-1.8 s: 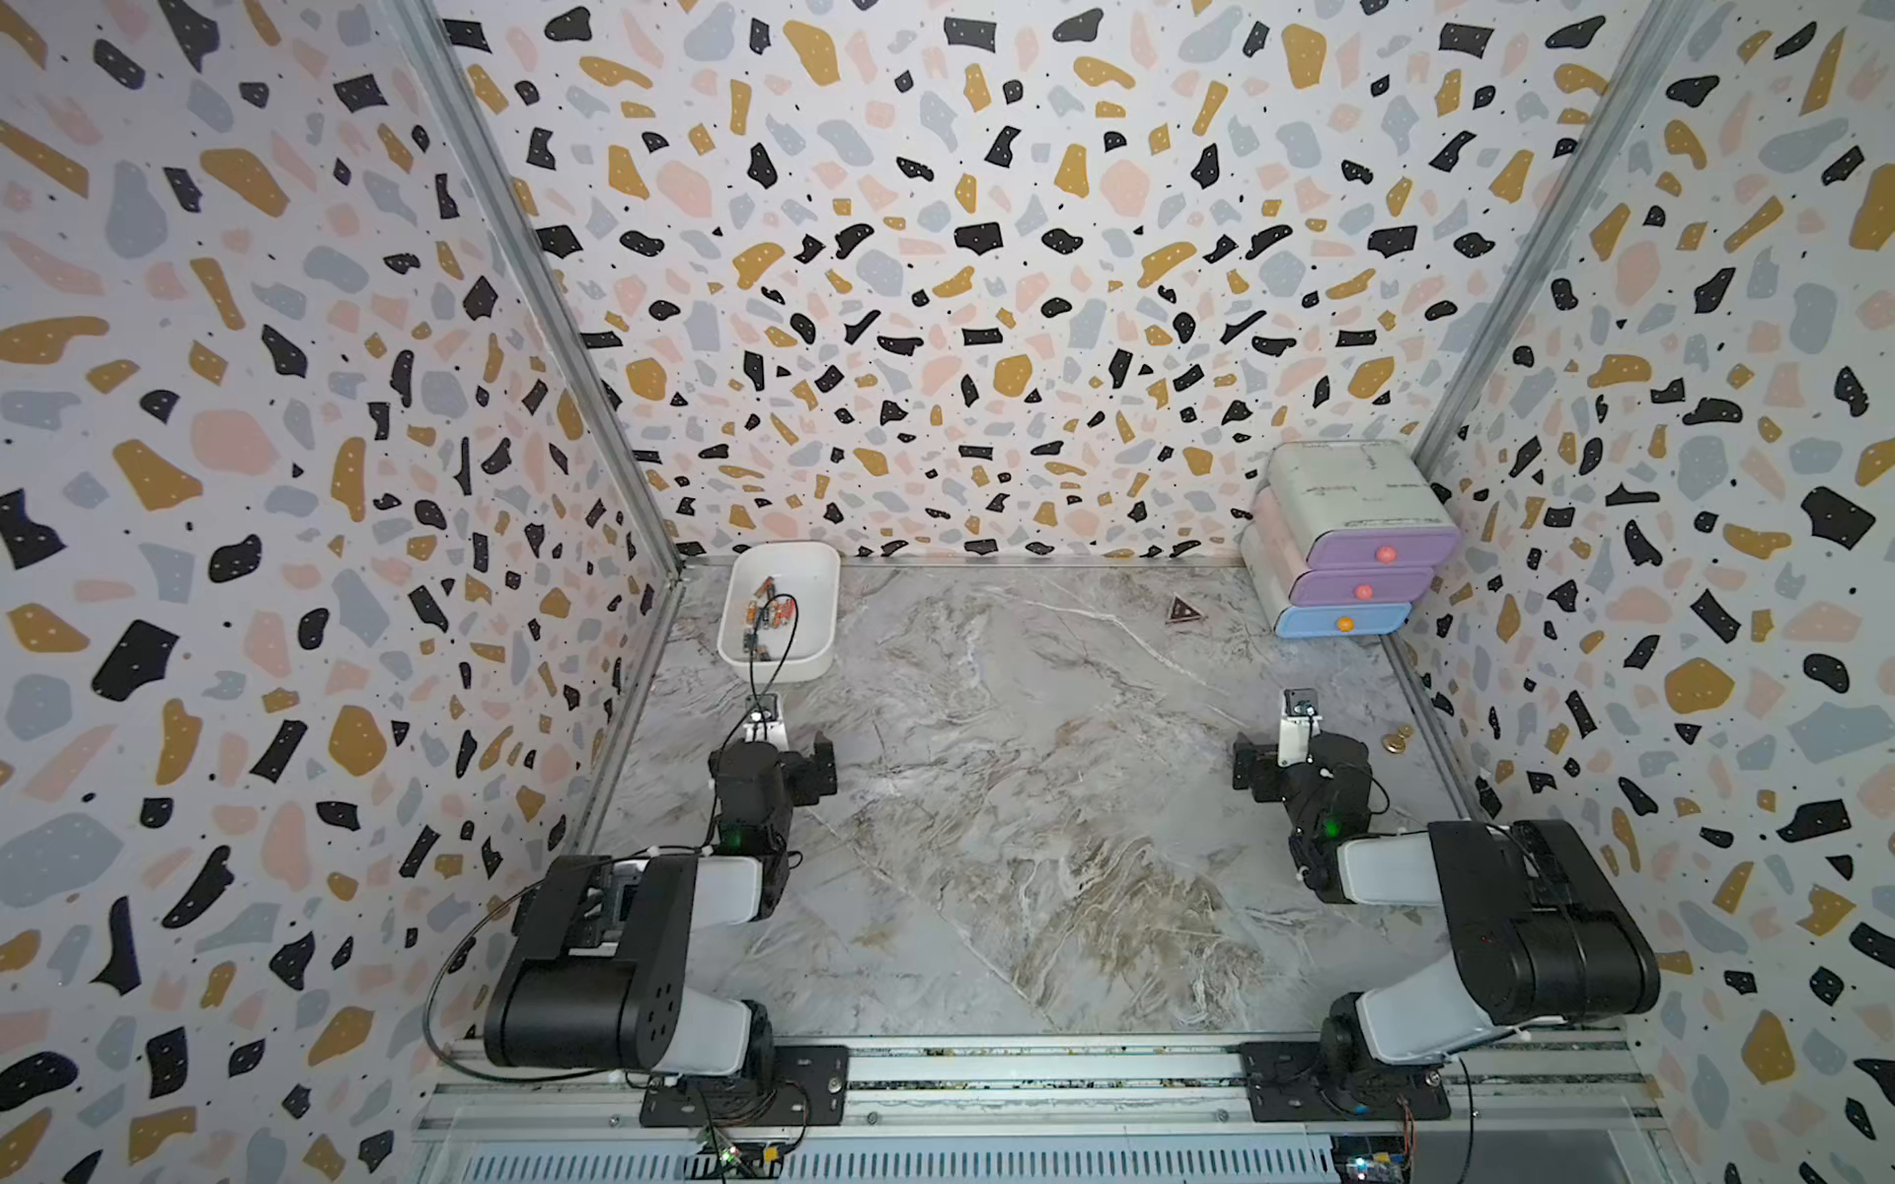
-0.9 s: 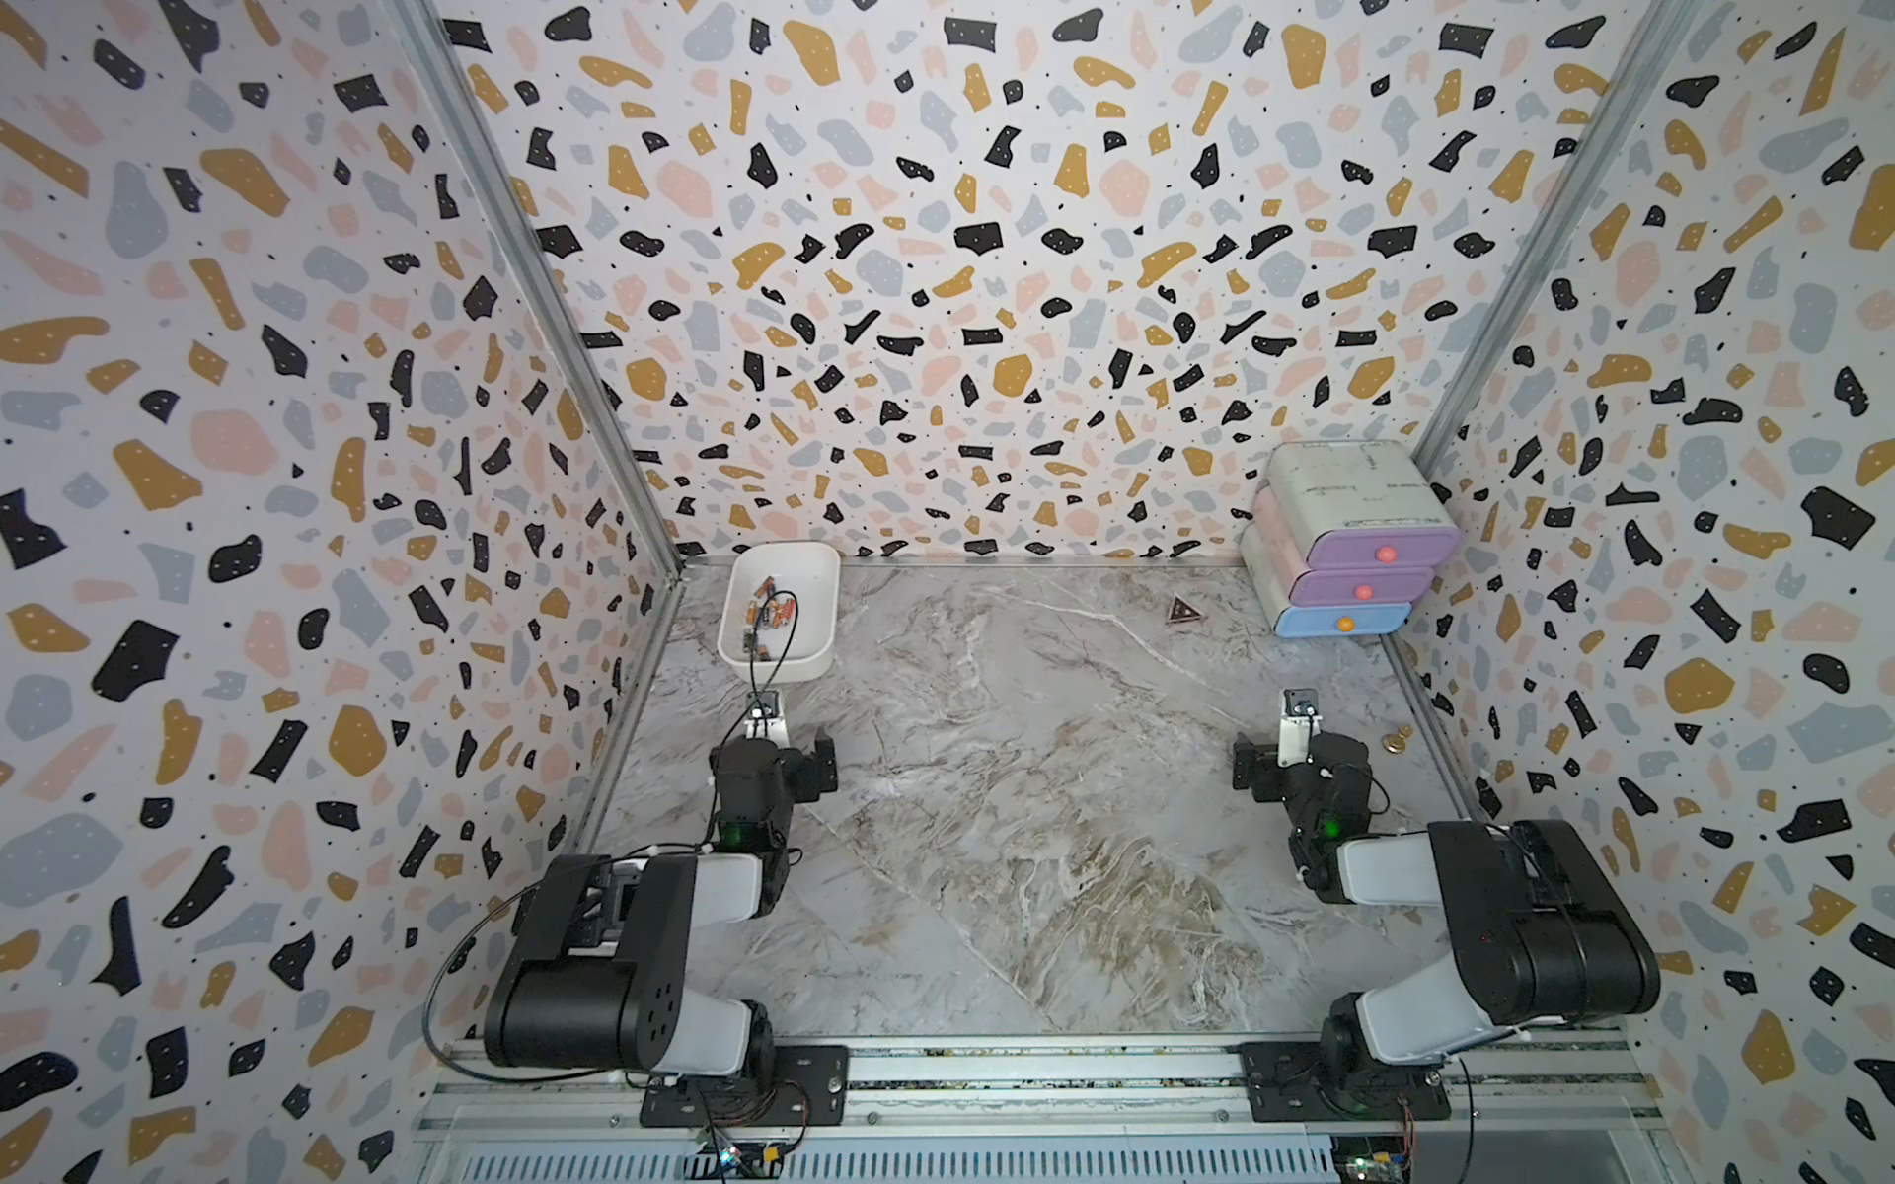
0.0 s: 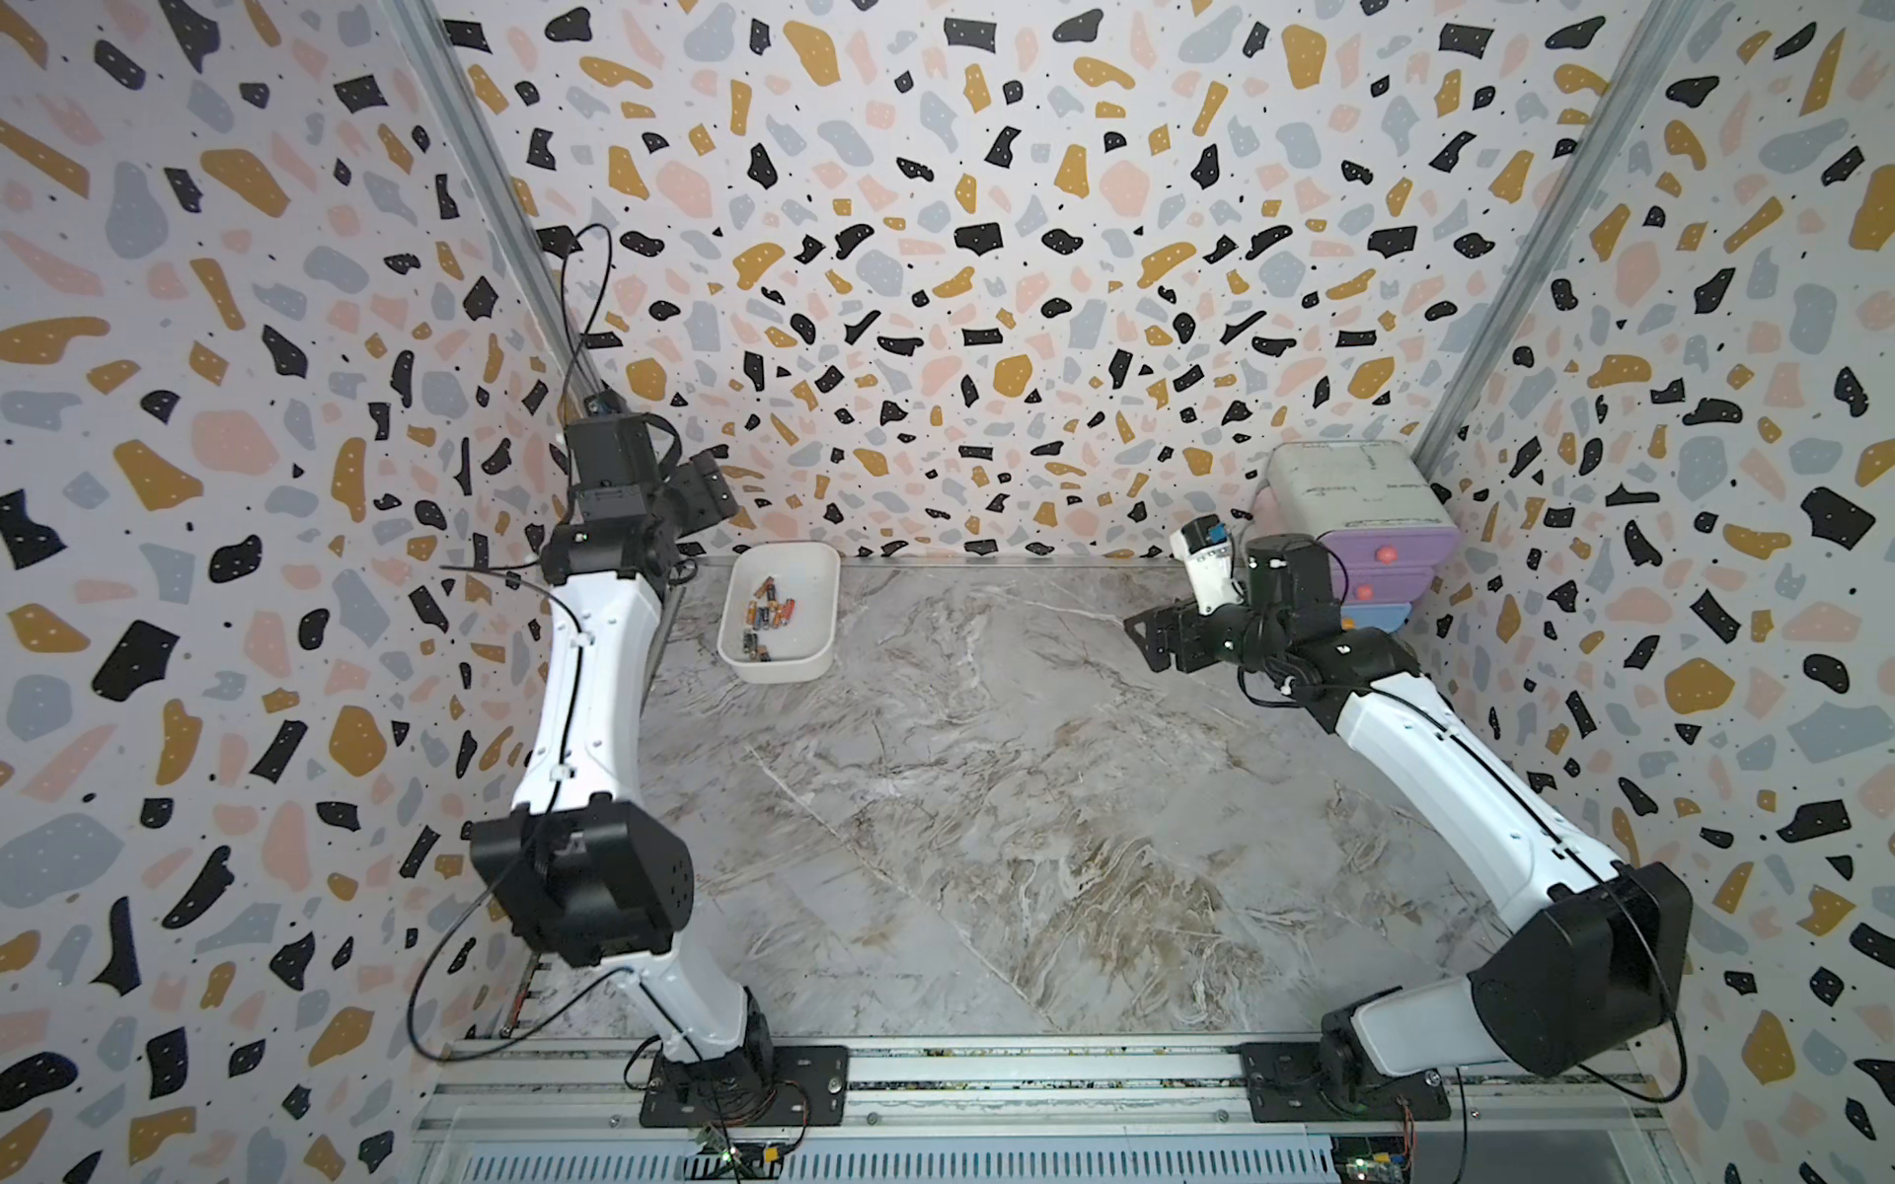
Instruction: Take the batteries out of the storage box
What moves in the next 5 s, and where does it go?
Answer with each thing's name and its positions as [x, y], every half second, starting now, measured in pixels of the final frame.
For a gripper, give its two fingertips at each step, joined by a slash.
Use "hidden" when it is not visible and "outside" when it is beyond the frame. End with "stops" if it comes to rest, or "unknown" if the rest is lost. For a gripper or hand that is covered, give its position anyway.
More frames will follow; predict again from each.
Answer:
white storage box: [779, 610] [779, 610] [779, 610] [791, 603] [817, 621] [886, 683] [984, 745] [1030, 762] stops
black battery: [764, 601] [764, 601] [764, 601] hidden hidden [939, 704] [1003, 731] [1049, 751] stops
orange battery: [779, 613] [779, 613] [779, 613] [783, 609] [800, 625] [890, 667] [1005, 713] [1045, 731] stops
orange battery: [770, 592] [770, 592] [770, 592] hidden hidden [956, 722] [1020, 749] [1065, 765] stops
dark teal battery: [752, 642] [752, 642] [752, 642] [767, 642] [810, 659] [894, 713] [1005, 777] [1053, 797] stops
left gripper: [711, 459]/[699, 480] [723, 556]/[720, 579] [746, 604]/[733, 623] [765, 609]/[745, 622] [786, 626]/[766, 636] [848, 695]/[825, 702] [941, 770]/[917, 776] [984, 795]/[960, 801] [1008, 736]/[992, 752] [1042, 694]/[1029, 713] [1065, 733]/[1045, 739]
right gripper: [1125, 625]/[1152, 666] [1064, 718]/[1103, 751] [1041, 755]/[1088, 787] [1044, 769]/[1092, 800] [1064, 776]/[1109, 811] [1114, 758]/[1146, 803] [1138, 757]/[1160, 805] [1128, 769]/[1149, 815] [1130, 780]/[1153, 827] [1139, 789]/[1169, 843] [1144, 793]/[1179, 853]

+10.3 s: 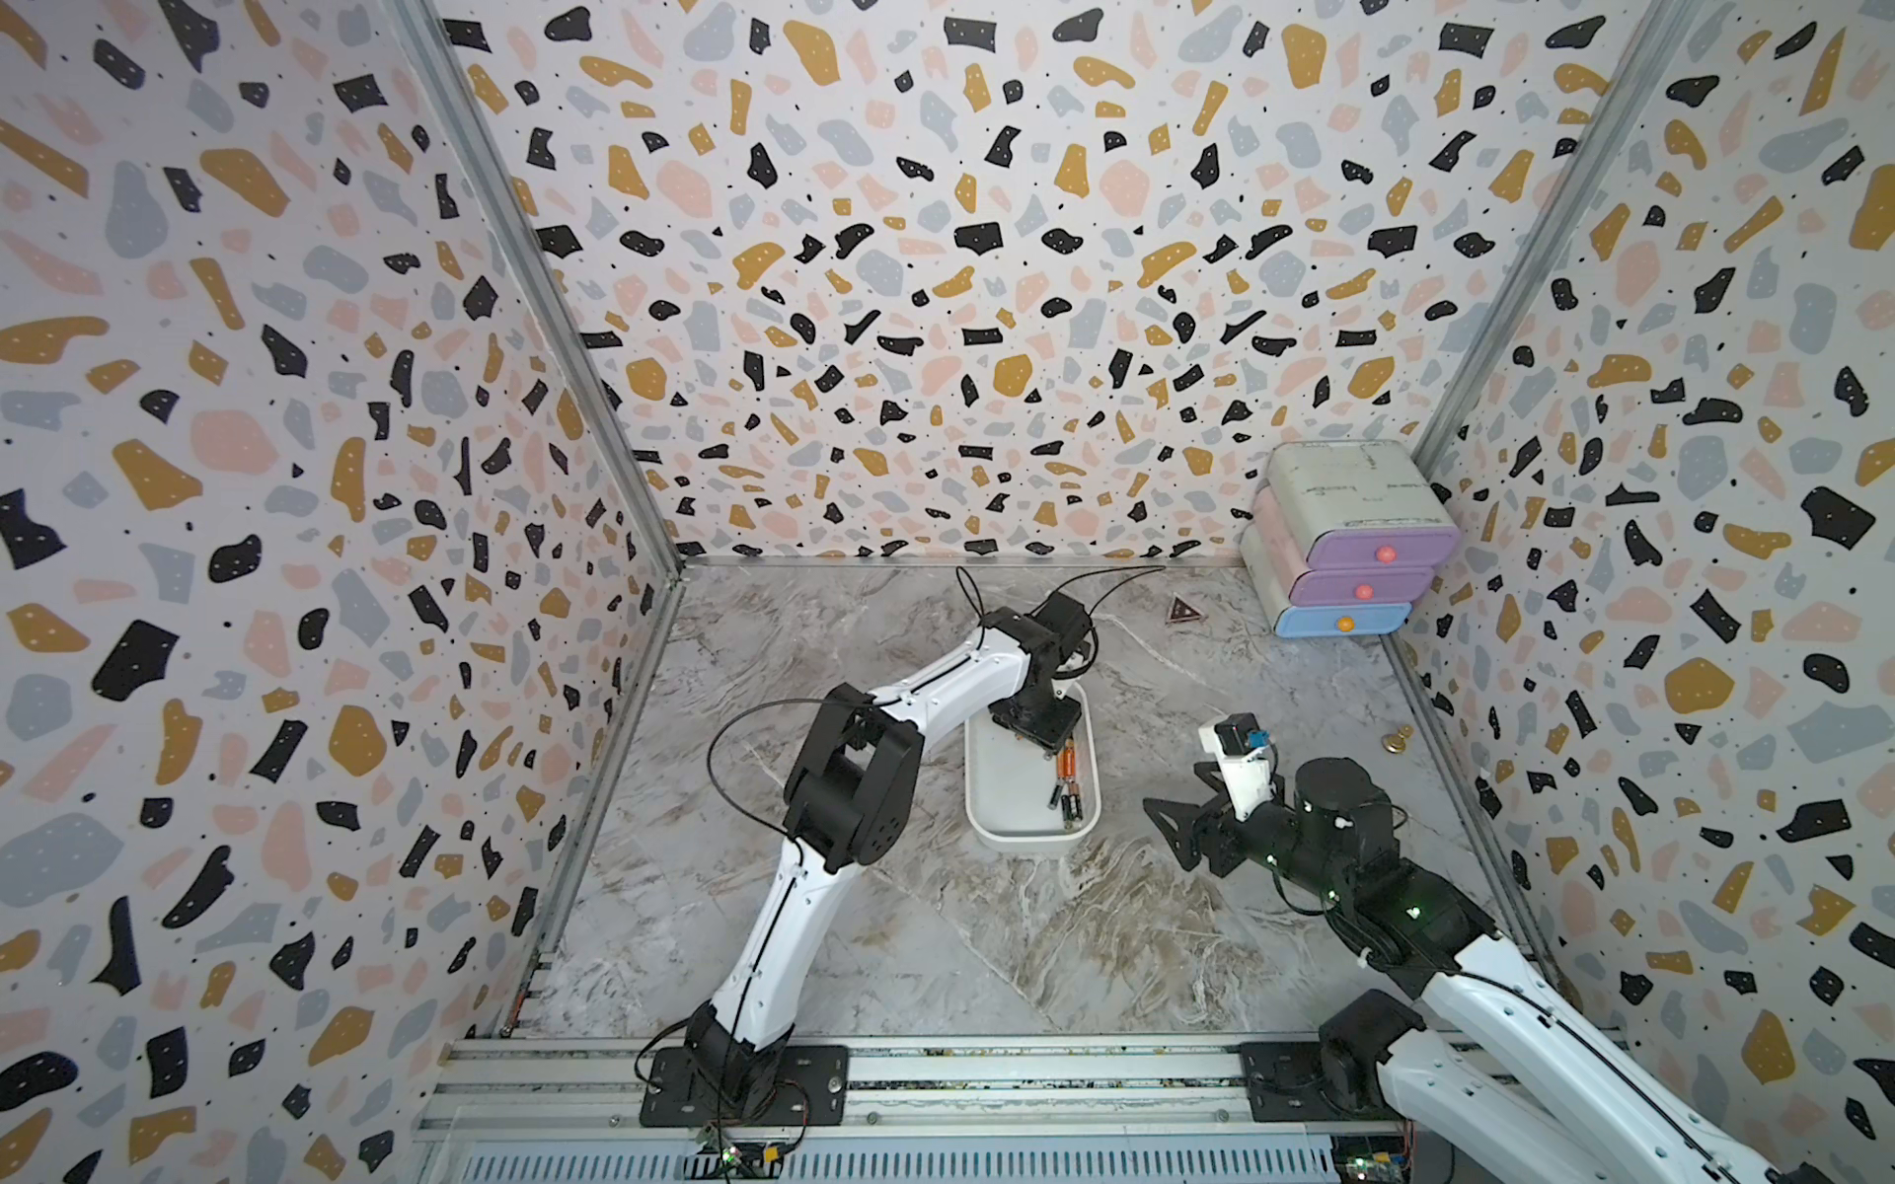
left gripper: [1060, 746]/[1042, 746] [1056, 746]/[1039, 749] [1052, 746]/[1041, 749] [1055, 737]/[1046, 740] [996, 746]/[987, 750] [894, 771]/[885, 776] [879, 770]/[868, 776] [887, 762]/[870, 768] stops
right gripper: [1143, 802]/[1184, 867] [1142, 803]/[1184, 870] [1142, 803]/[1186, 870] [1143, 804]/[1186, 870] [1106, 798]/[1140, 847] [1046, 787]/[1066, 807] [1000, 761]/[1018, 773] [981, 753]/[999, 765] [977, 749]/[992, 761] stops

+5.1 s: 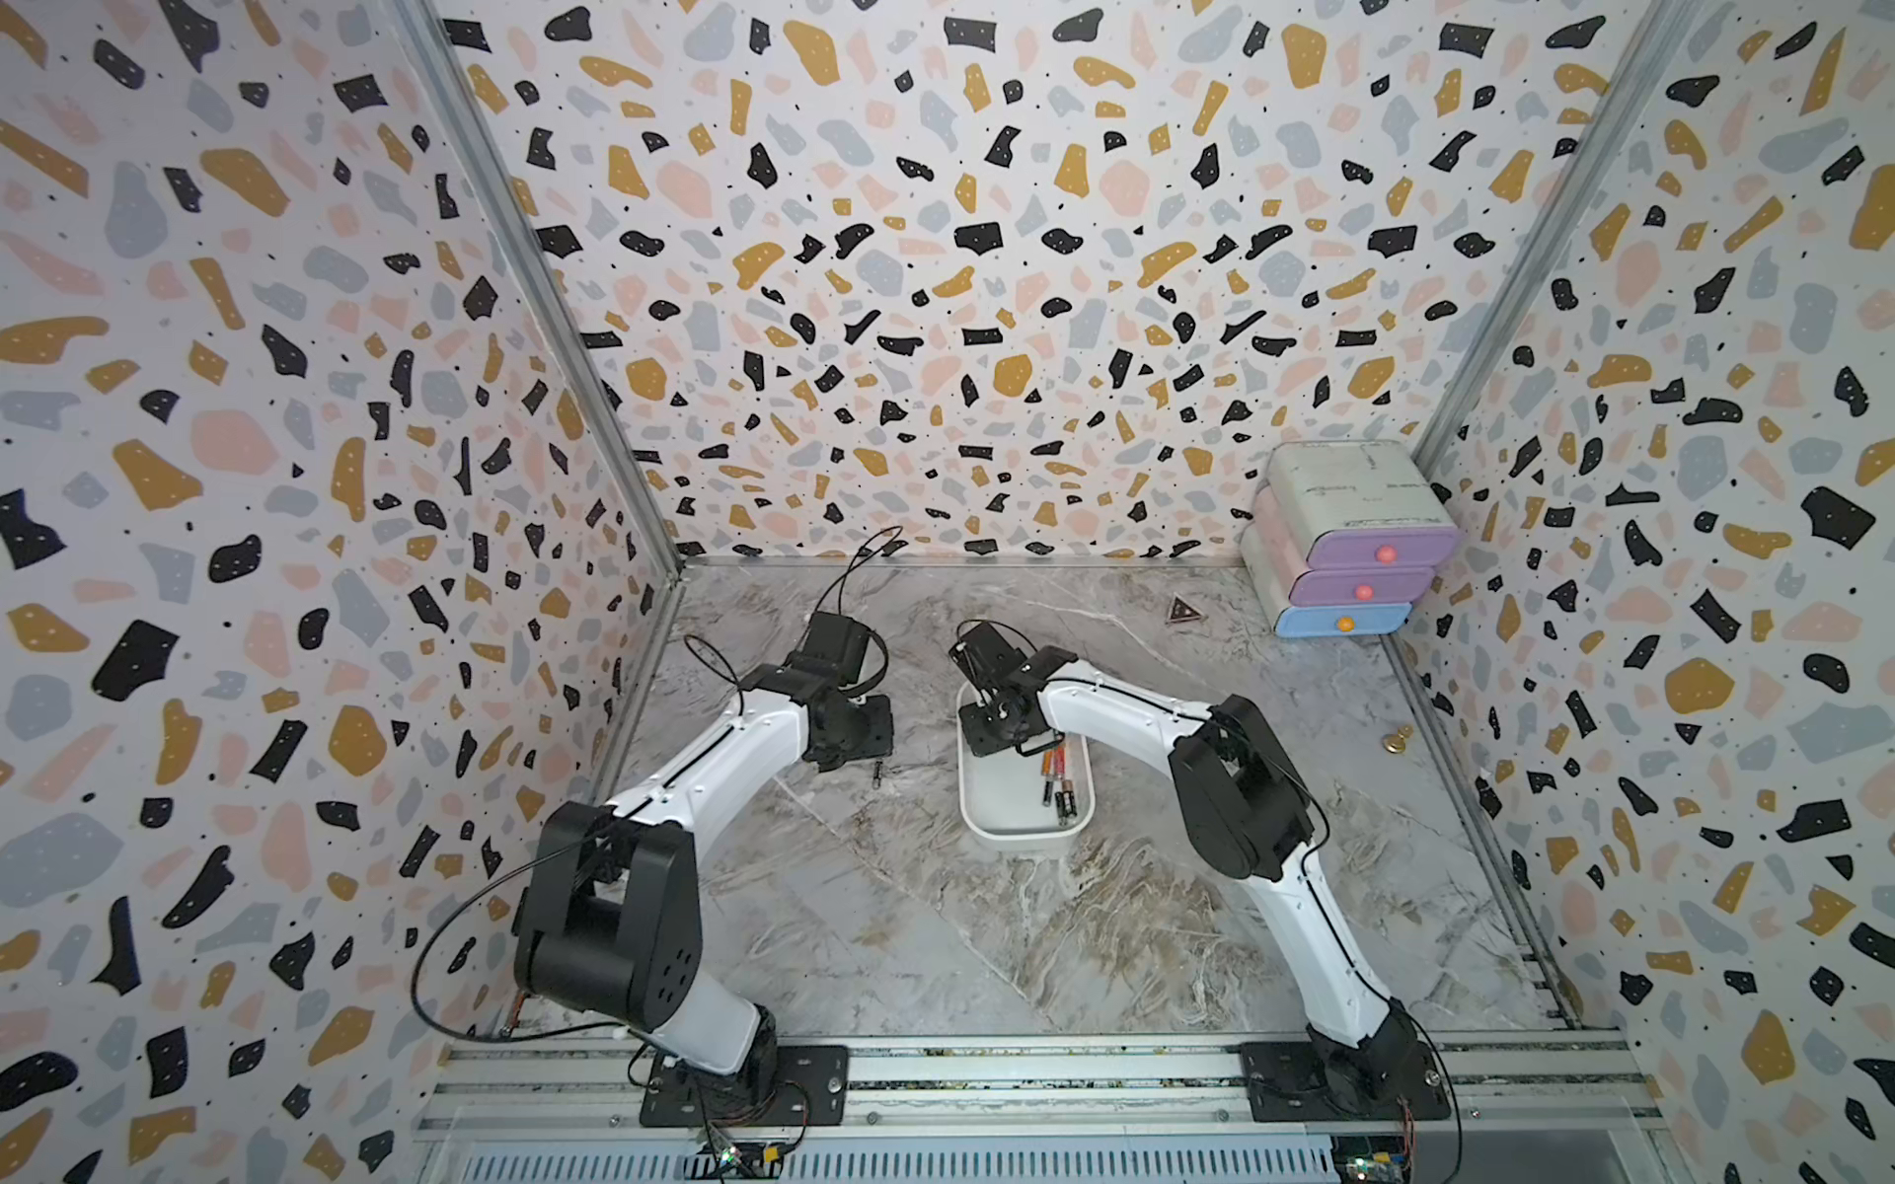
left gripper: [888, 752]/[868, 758] [882, 743]/[864, 752] [988, 714]/[970, 727] [1034, 754]/[1013, 760] [1041, 761]/[1020, 768] [1057, 758]/[1036, 765] [1059, 764]/[1040, 767] [1057, 760]/[1043, 763] [1055, 753]/[1044, 755] [1054, 745]/[1045, 748] [987, 746]/[978, 750]
right gripper: [974, 746]/[983, 755] [998, 743]/[1007, 752] [1166, 783]/[1175, 792] [1162, 823]/[1171, 829] [1156, 803]/[1169, 816] [1177, 781]/[1196, 821] [1206, 784]/[1231, 848] [1209, 785]/[1237, 856] [1205, 788]/[1234, 857] [1200, 790]/[1232, 858] [1158, 782]/[1195, 839]

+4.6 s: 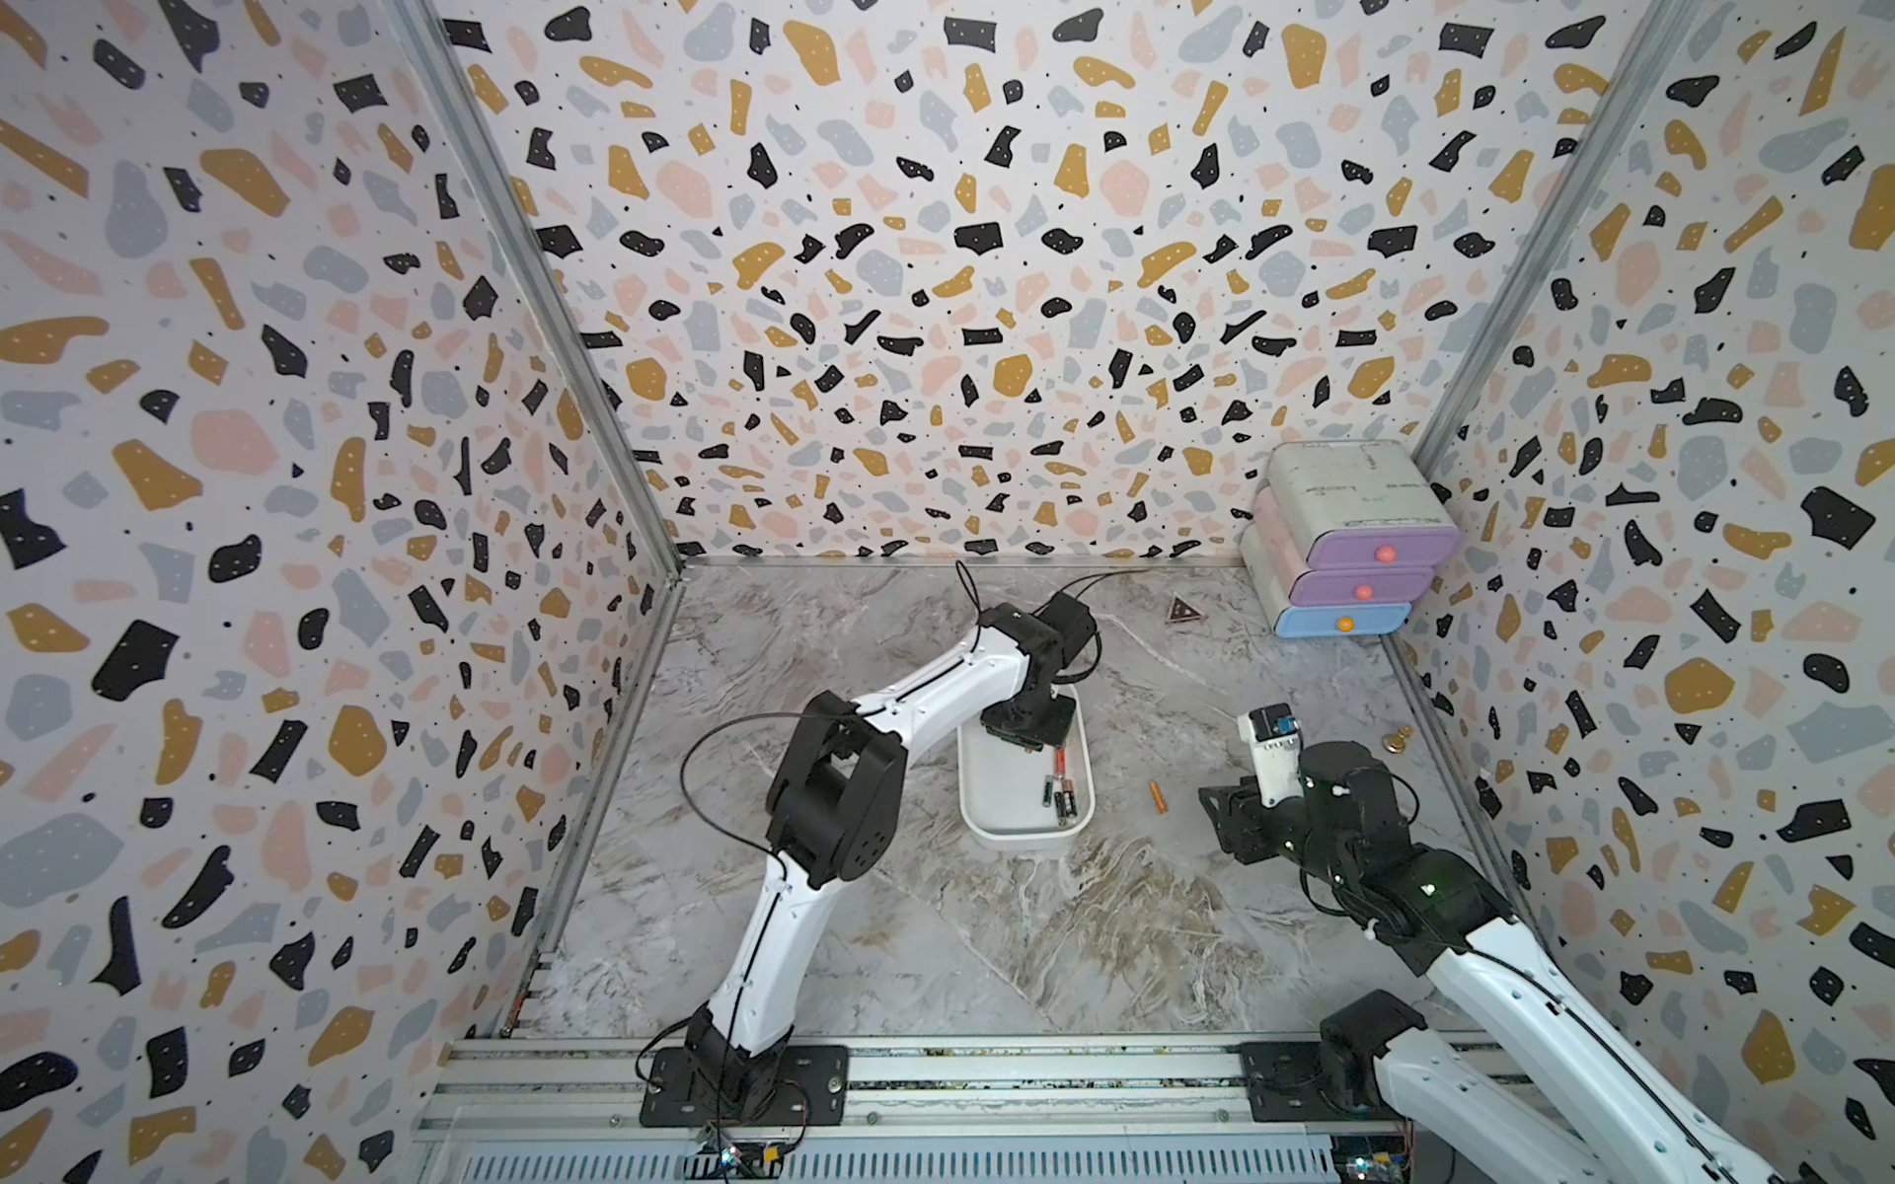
left gripper: [1054, 743]/[1045, 746] [970, 746]/[961, 751] [904, 753]/[894, 758] [908, 765]/[895, 768] [917, 741]/[899, 748] [907, 744]/[888, 752] [899, 757]/[881, 766] [900, 761]/[882, 770] [900, 761]/[882, 770] [901, 759]/[884, 769] [918, 741]/[910, 765]
right gripper: [1199, 790]/[1232, 858] [1148, 780]/[1186, 834] [1106, 774]/[1148, 815] [1099, 783]/[1141, 821] [1084, 793]/[1115, 827] [1048, 802]/[1071, 827] [1026, 810]/[1045, 826] [1011, 799]/[1028, 811] [989, 772]/[1007, 784] [1010, 768]/[1028, 780] [1020, 794]/[1035, 803]

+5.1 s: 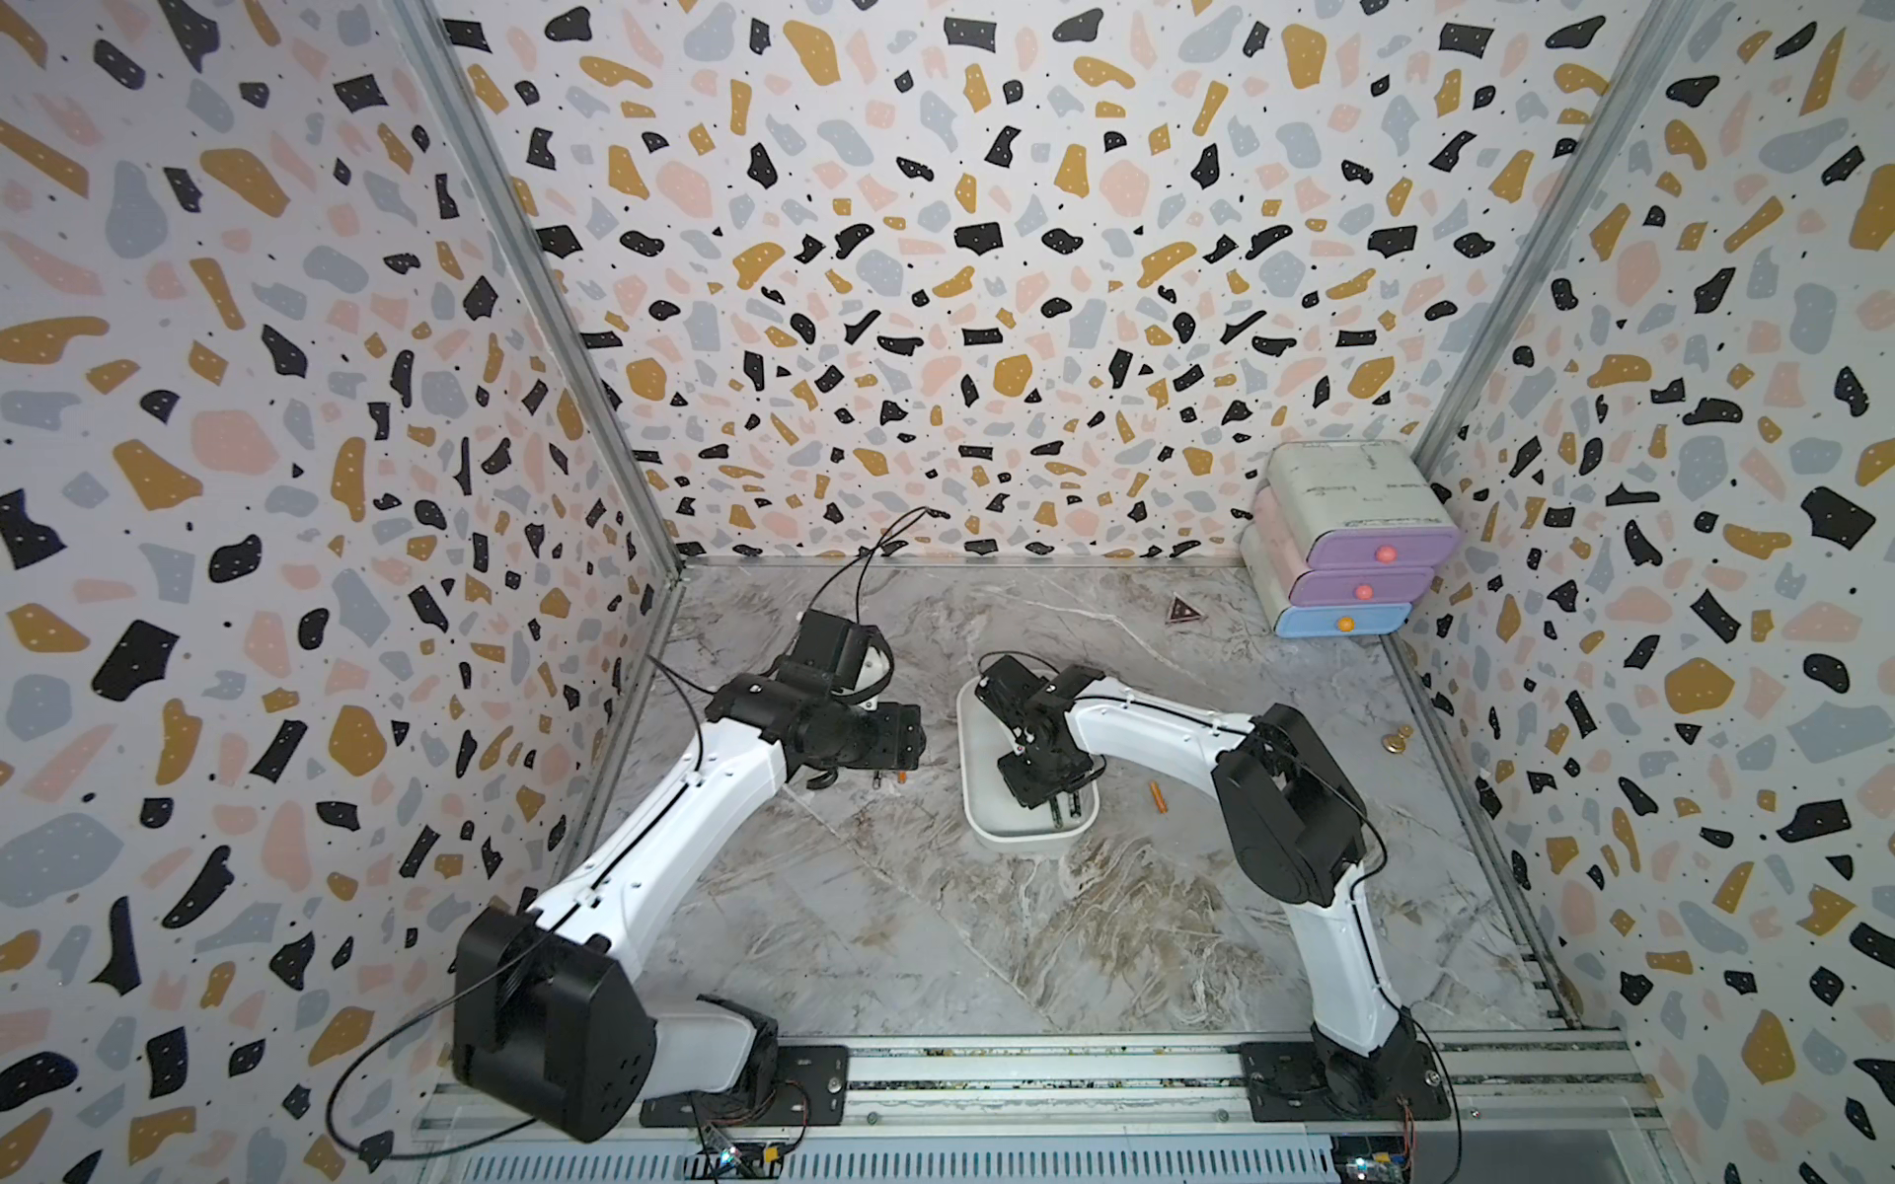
left gripper: [921, 737]/[915, 764] [926, 734]/[918, 766] [942, 732]/[928, 774] [1029, 793]/[981, 840] [1033, 793]/[980, 844] [1027, 785]/[978, 837] [1026, 750]/[994, 785] [1050, 726]/[1030, 738] [1062, 742]/[1042, 747] [1072, 744]/[1052, 747] [1075, 752]/[1057, 752]
right gripper: [1022, 799]/[1036, 808] [1019, 794]/[1031, 800] [1072, 742]/[1082, 748] [1137, 778]/[1146, 784] [1119, 796]/[1131, 802] [1117, 792]/[1133, 800] [1145, 776]/[1162, 798] [1184, 772]/[1202, 813] [1193, 766]/[1213, 820] stops

